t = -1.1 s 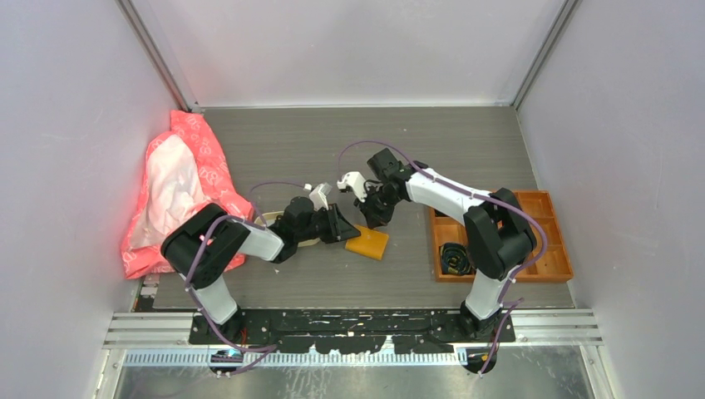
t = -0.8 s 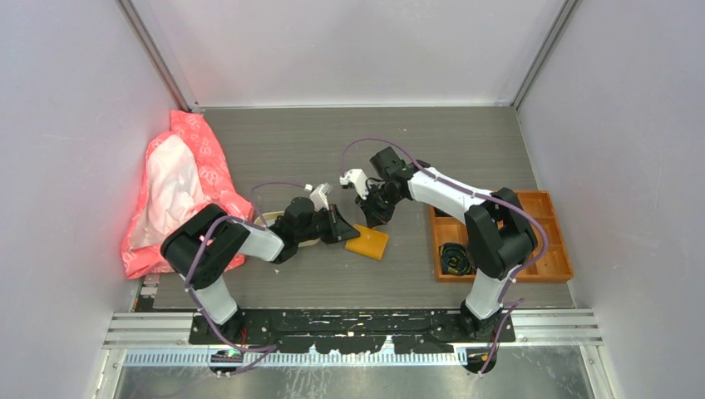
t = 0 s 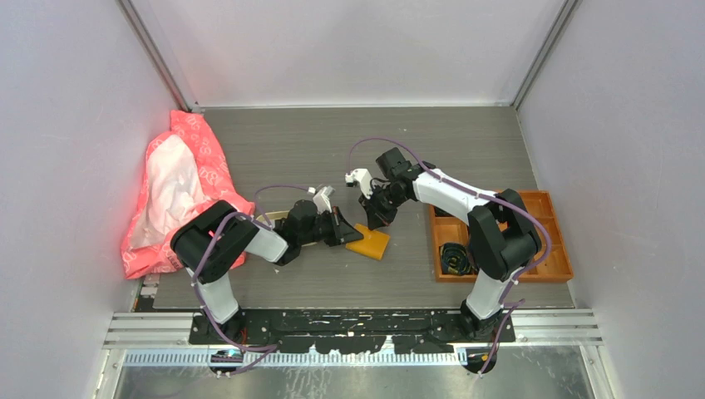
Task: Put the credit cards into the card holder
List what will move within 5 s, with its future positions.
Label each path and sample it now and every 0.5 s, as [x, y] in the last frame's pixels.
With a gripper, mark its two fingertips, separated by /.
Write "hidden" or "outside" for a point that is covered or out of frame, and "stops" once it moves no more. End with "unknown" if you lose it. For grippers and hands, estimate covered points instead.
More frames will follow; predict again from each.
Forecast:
robot's left gripper: [362, 235]/[362, 235] [363, 235]/[363, 234] [363, 235]/[363, 234] [363, 235]/[364, 235] [359, 234]/[362, 233] [361, 249]/[362, 249] stops
robot's right gripper: [370, 228]/[370, 228] [371, 234]/[371, 234] [370, 235]/[370, 235] [370, 239]/[370, 239] [370, 240]/[370, 240] stops

